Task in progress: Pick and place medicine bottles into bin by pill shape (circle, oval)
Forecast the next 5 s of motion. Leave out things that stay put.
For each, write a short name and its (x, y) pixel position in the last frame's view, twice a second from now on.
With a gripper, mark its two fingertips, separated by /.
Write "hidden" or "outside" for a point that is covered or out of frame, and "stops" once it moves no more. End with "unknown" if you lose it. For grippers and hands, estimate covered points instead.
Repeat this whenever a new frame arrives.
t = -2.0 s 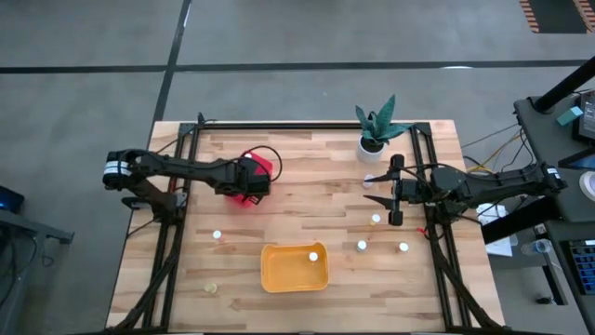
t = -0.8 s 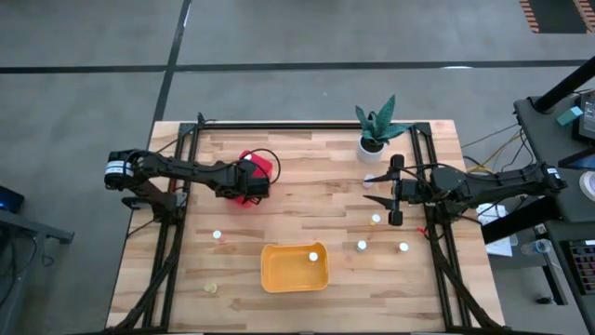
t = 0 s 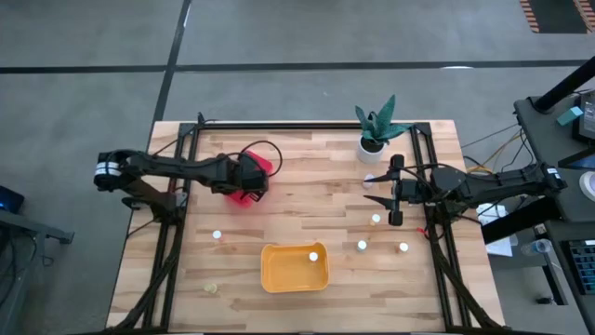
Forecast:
robot's left gripper: (243, 171)/(250, 176) (258, 161)/(264, 167) (281, 167)/(284, 175) (282, 173)/(285, 181) (281, 171)/(283, 179) (280, 170)/(283, 179) (280, 170)/(283, 179) (280, 170)/(283, 179) (280, 170)/(283, 179) (279, 172)/(282, 181) (270, 175)/(273, 184)
robot's right gripper: (363, 195)/(364, 182) (364, 194)/(364, 181) (359, 203)/(358, 192) (355, 219)/(357, 210) (368, 218)/(375, 211) (374, 222)/(381, 216) (371, 224)/(380, 215) (369, 227)/(378, 217) (371, 224)/(375, 219) (370, 223)/(374, 218) (354, 222)/(358, 216)

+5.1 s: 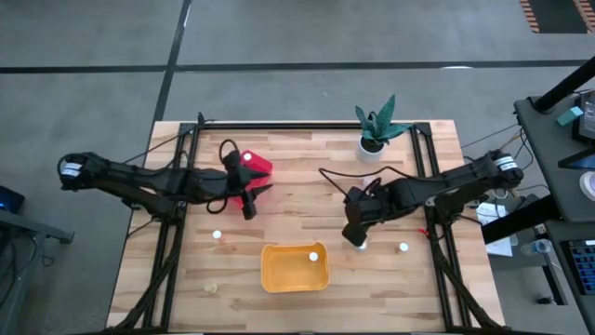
robot's left gripper: (269, 175)/(272, 184) (260, 172)/(262, 180) (257, 173)/(260, 181) (258, 176)/(261, 184) (258, 176)/(261, 184) (258, 176)/(261, 184) (258, 176)/(261, 184) (258, 176)/(261, 184) (259, 177)/(261, 185) (260, 181)/(262, 189) (266, 184)/(268, 193)
robot's right gripper: (350, 222)/(354, 217) (328, 228)/(331, 221) (307, 241)/(308, 233) (296, 254)/(295, 246) (294, 258)/(292, 250) (295, 259)/(293, 252) (295, 260)/(292, 251) (296, 260)/(292, 249) (304, 262)/(300, 250) (308, 264)/(304, 252) (317, 254)/(314, 241)

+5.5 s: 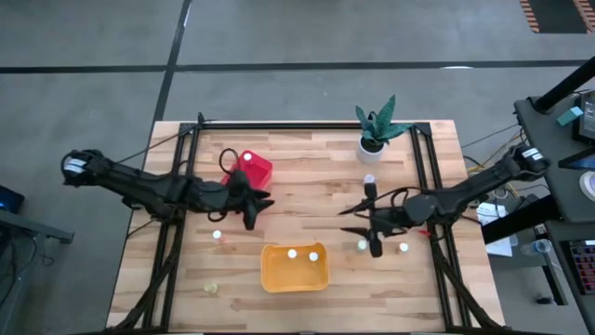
robot's left gripper: (271, 195)/(274, 201) (244, 213)/(250, 218) (224, 222)/(233, 227) (211, 226)/(222, 233) (213, 231)/(224, 238) (216, 235)/(221, 238) (227, 240)/(232, 243) (263, 244)/(266, 249) (275, 252)/(276, 259) (278, 258)/(278, 265) (276, 258)/(276, 265)
robot's right gripper: (340, 229)/(339, 215) (352, 223)/(351, 209) stops

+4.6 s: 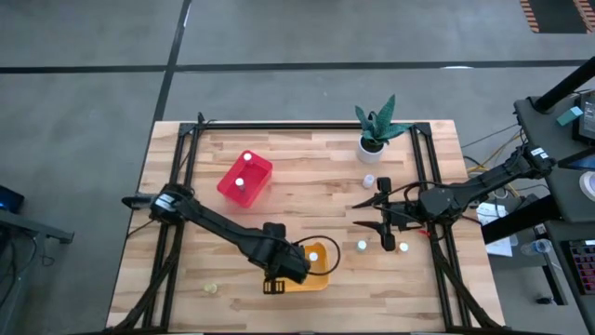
robot's left gripper: (278, 258)/(278, 265) (275, 258)/(275, 264) (273, 255)/(272, 261) (272, 252)/(272, 259) (273, 249)/(272, 260) (274, 247)/(273, 260) (280, 231)/(279, 244) (277, 220)/(277, 233) (274, 207)/(275, 221) (276, 202)/(278, 215) (277, 202)/(278, 215)
robot's right gripper: (353, 222)/(352, 208) (353, 222)/(352, 208) (353, 222)/(352, 208) (353, 222)/(352, 208) (353, 222)/(352, 208) (353, 222)/(352, 208) (352, 212)/(353, 198) (351, 199)/(355, 188) (359, 190)/(365, 181) (366, 177)/(374, 171) (367, 177)/(375, 171)

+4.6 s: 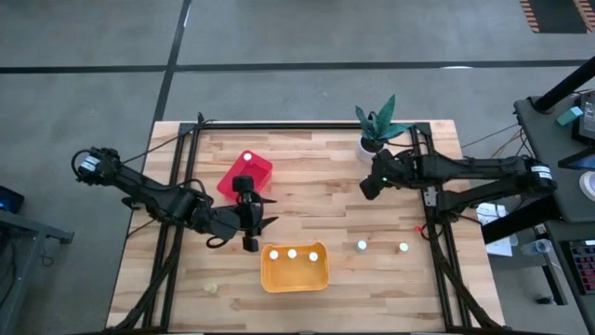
larger white medicine bottle: hidden hidden hidden hidden hidden hidden hidden (328, 198) (318, 204) (314, 206) (314, 206)
robot's left gripper: (276, 202)/(278, 215) (276, 203)/(278, 216) (277, 203)/(278, 216) (277, 203)/(278, 216) (277, 203)/(278, 216) (276, 203)/(278, 217) (279, 206)/(280, 218) (286, 203)/(288, 215) (299, 205)/(301, 217) (310, 211)/(311, 223) (310, 206)/(312, 218)
robot's right gripper: (367, 176)/(375, 170) (367, 177)/(375, 172) (365, 178)/(371, 173) (362, 181)/(373, 174) (363, 183)/(372, 177) (364, 182)/(370, 178) (341, 191)/(346, 185) (325, 202)/(327, 195) (317, 208)/(318, 200) stops

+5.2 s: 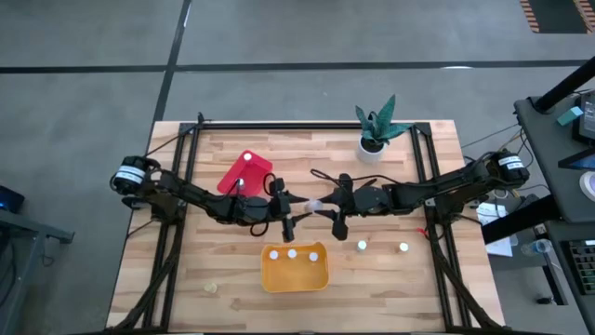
robot's left gripper: (308, 200)/(311, 211) (309, 200)/(312, 212) (310, 202)/(311, 210) (308, 203)/(309, 212) (307, 207)/(307, 215) (307, 208)/(307, 216) (307, 207)/(307, 216) (306, 207)/(307, 216) (305, 203)/(306, 220) (301, 203)/(301, 221) (304, 197)/(307, 214)
robot's right gripper: (314, 212)/(315, 203) (312, 210)/(313, 202) (311, 210)/(312, 199) (317, 219)/(317, 202) (307, 222)/(308, 205) (301, 219)/(303, 203) (301, 214)/(303, 203) (301, 213)/(302, 205) (301, 214)/(302, 206) (303, 214)/(304, 206) (305, 210)/(307, 203)

